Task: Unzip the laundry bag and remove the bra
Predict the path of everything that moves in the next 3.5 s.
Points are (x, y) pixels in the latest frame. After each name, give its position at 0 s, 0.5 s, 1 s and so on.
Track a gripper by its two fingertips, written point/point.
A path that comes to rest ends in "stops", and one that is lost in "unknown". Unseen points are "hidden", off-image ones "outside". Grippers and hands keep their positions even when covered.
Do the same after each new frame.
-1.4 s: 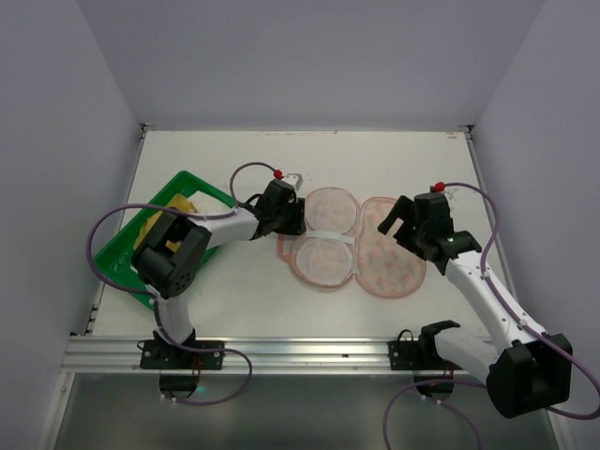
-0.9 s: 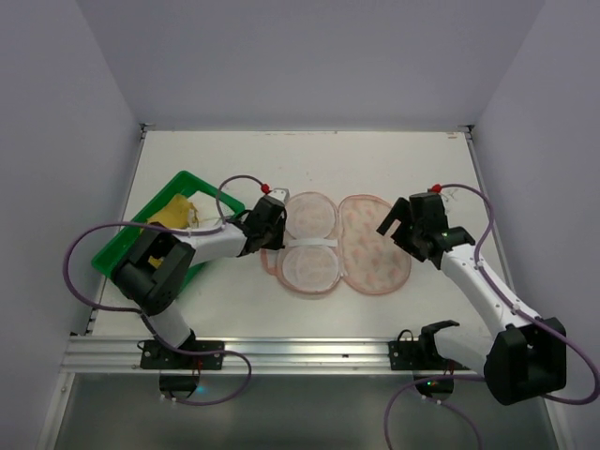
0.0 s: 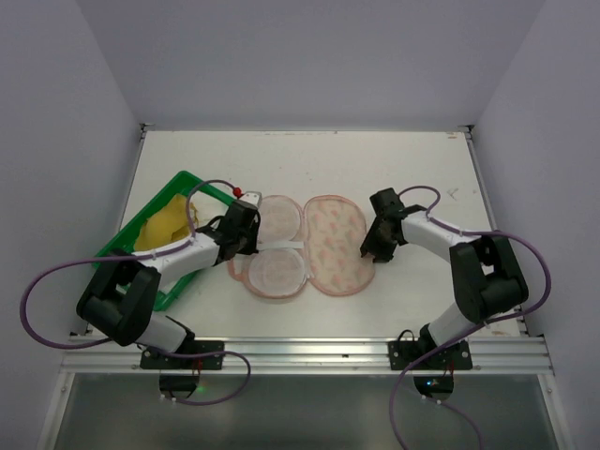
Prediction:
pink floral mesh laundry bag: (306, 246) (330, 236) (330, 235) (325, 234) stops
robot's left gripper: (252, 245)/(252, 245) (281, 244)/(281, 244) (317, 236)/(317, 236) (261, 241)/(274, 241) (240, 239)/(270, 235) (205, 219)/(238, 214) (126, 237)/(162, 228) (100, 258)/(138, 247)
robot's right gripper: (364, 255)/(372, 259) (389, 239)/(389, 239) (359, 218)/(359, 218) (318, 234)/(318, 234) (293, 246)/(304, 249) (306, 221)/(333, 222) (401, 218)/(434, 220) (446, 247)/(478, 251)

